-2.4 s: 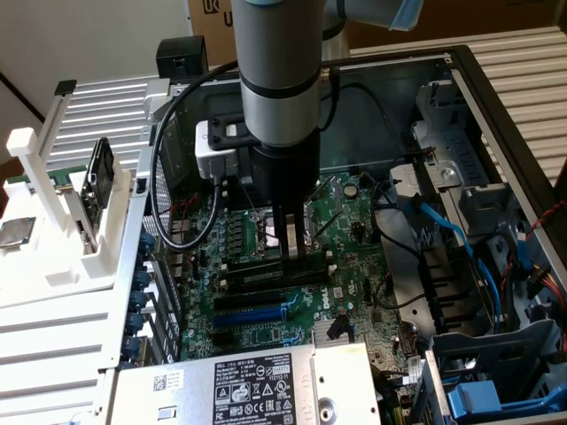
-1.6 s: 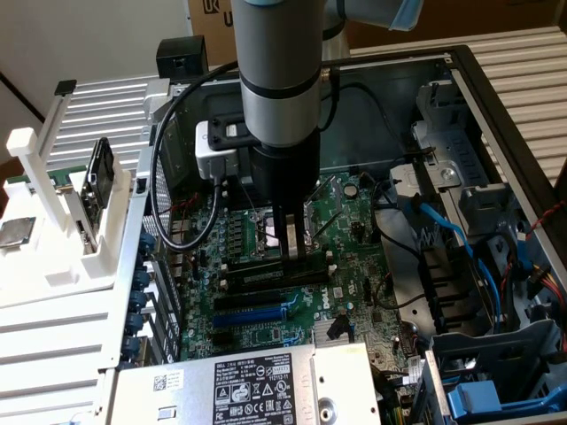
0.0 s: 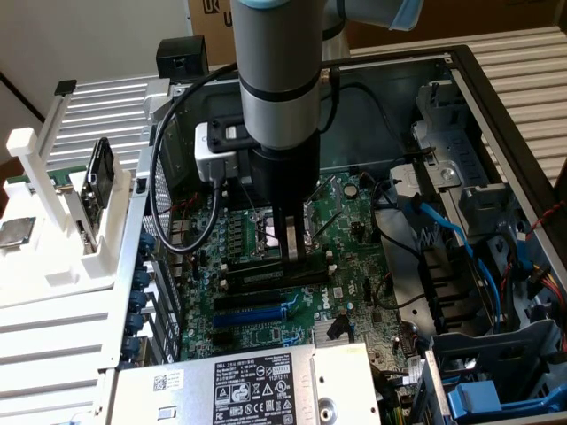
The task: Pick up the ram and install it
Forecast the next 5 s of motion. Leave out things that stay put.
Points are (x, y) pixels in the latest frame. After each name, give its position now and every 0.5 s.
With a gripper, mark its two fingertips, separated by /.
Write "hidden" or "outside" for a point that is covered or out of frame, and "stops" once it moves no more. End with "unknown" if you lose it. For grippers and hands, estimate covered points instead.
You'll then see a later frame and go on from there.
green RAM stick: (276, 272) (277, 269) (277, 267) (277, 264) (277, 262) stops
black robot gripper: (294, 271)/(293, 266) (295, 268)/(294, 263) (296, 265)/(295, 260) (296, 262)/(296, 257) (296, 260)/(295, 255) stops

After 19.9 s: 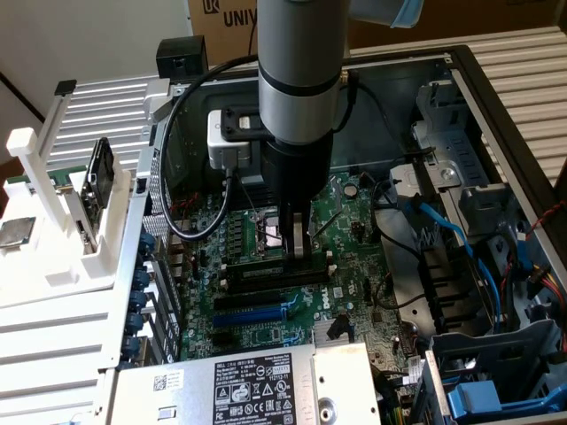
black robot gripper: (299, 268)/(298, 263) (299, 269)/(298, 264) (299, 270)/(298, 265) (299, 272)/(298, 266) (299, 273)/(298, 267) (299, 275)/(297, 264) (297, 271)/(295, 257) (294, 263)/(292, 248) (293, 261)/(291, 246) stops

